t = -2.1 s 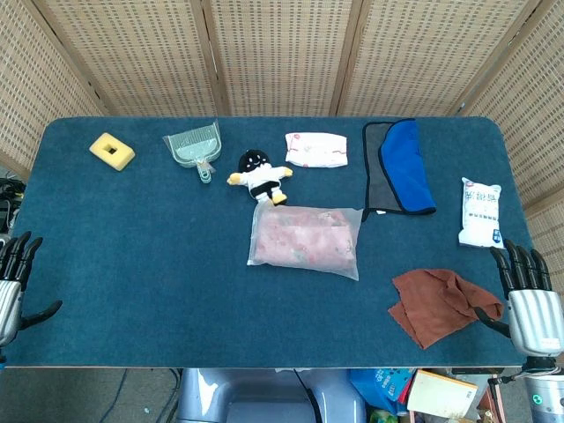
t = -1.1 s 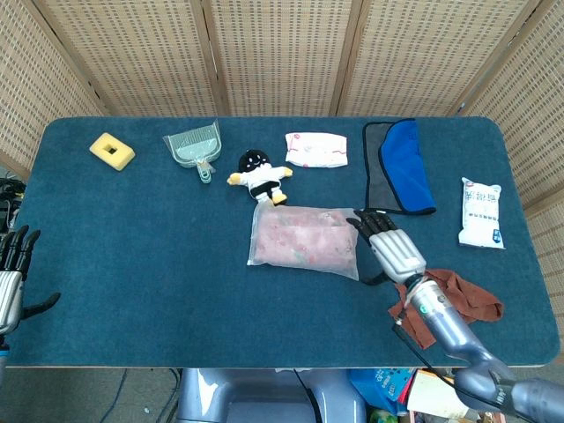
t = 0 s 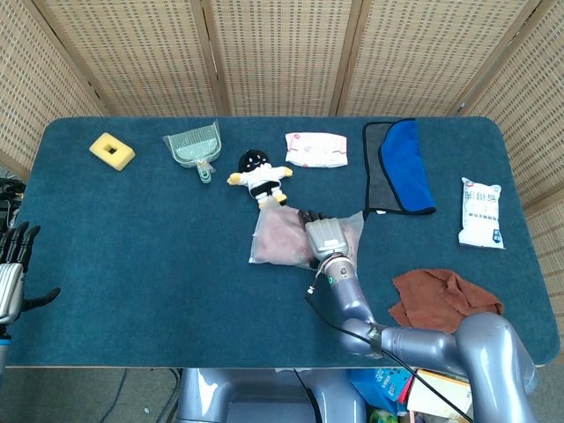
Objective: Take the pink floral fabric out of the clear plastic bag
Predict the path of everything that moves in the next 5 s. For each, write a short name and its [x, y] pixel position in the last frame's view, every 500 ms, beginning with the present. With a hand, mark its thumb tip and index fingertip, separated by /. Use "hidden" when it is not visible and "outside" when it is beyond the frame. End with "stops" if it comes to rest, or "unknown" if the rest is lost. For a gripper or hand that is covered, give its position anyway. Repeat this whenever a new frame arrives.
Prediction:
clear plastic bag: [306, 238] [295, 246] [263, 243] [251, 239] [252, 239] [251, 242] [253, 242] [255, 242] [255, 245] [260, 243] [271, 240]
pink floral fabric: [304, 238] [291, 244] [257, 242] [245, 239] [246, 239] [245, 242] [247, 242] [249, 242] [250, 245] [254, 243] [263, 240]
left robot hand: [60, 289]/[40, 226] [73, 282]/[57, 219] [121, 252]/[120, 199] [168, 239]/[176, 200] [191, 244]/[201, 208] [197, 248]/[218, 211] [202, 246]/[224, 211] [200, 250]/[219, 214] [203, 254]/[225, 216] [210, 253]/[233, 218] [224, 255]/[241, 220]
right robot hand: [310, 263]/[300, 214] [296, 257]/[287, 225] [269, 255]/[253, 221] [258, 251]/[240, 217] [258, 250]/[240, 217] [256, 254]/[238, 221] [257, 254]/[238, 221] [259, 254]/[239, 222] [258, 255]/[238, 223] [262, 252]/[243, 221] [278, 249]/[259, 215]

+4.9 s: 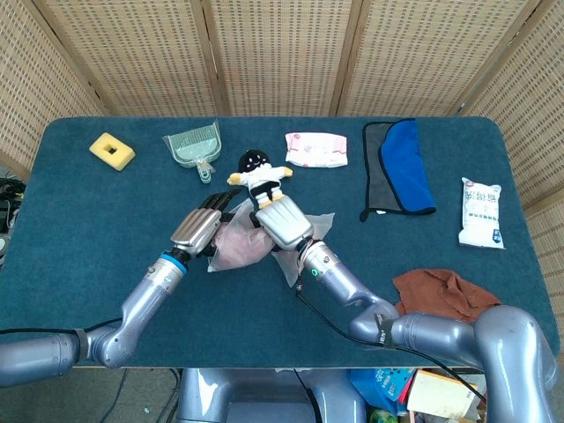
clear plastic bag: [269, 240] [279, 240] [280, 237] [267, 238] [273, 236] [283, 232] [291, 220] [298, 221] stops
pink floral fabric: [260, 240] [274, 240] [276, 238] [262, 236] [268, 234] [279, 230] [285, 219] [292, 219] [293, 221] stops
left robot hand: [220, 253]/[240, 218] [239, 261]/[246, 229] [244, 256]/[249, 222] [241, 241]/[248, 212] [257, 236]/[258, 209] [274, 228]/[266, 201] [280, 215]/[266, 189] [288, 215]/[271, 190] [289, 219]/[272, 193] [290, 223]/[272, 199] [288, 224]/[269, 199]
right robot hand: [271, 249]/[252, 219] [307, 248]/[287, 199] [363, 248]/[352, 192] [381, 265]/[373, 227] [364, 285]/[360, 256] [350, 277]/[351, 249] [336, 270]/[342, 243] [324, 259]/[336, 232] [322, 256]/[334, 228] [318, 256]/[332, 226] [322, 247]/[333, 222]

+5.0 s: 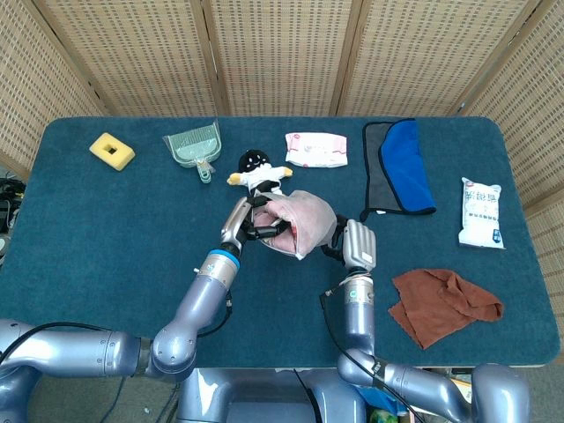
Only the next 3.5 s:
clear plastic bag: [299, 224] [296, 226] [305, 216] [341, 211] [355, 222] [353, 237] [349, 253] [349, 253]
pink floral fabric: [294, 223] [292, 225] [294, 215] [247, 203] [183, 198] [157, 208] [159, 214] [159, 214]
left robot hand: [288, 224]/[269, 199] [288, 222]/[269, 198] [250, 202]/[241, 184] [187, 173]/[183, 159] [130, 160]/[123, 146] [94, 175]/[87, 141] [73, 219]/[38, 149] [55, 296]/[23, 232]
right robot hand: [322, 247]/[333, 222] [316, 251]/[327, 229] [351, 239]/[355, 217] [397, 226]/[398, 203] [407, 226]/[406, 202] [409, 236]/[404, 205] [433, 261]/[425, 203] [464, 296]/[470, 234]

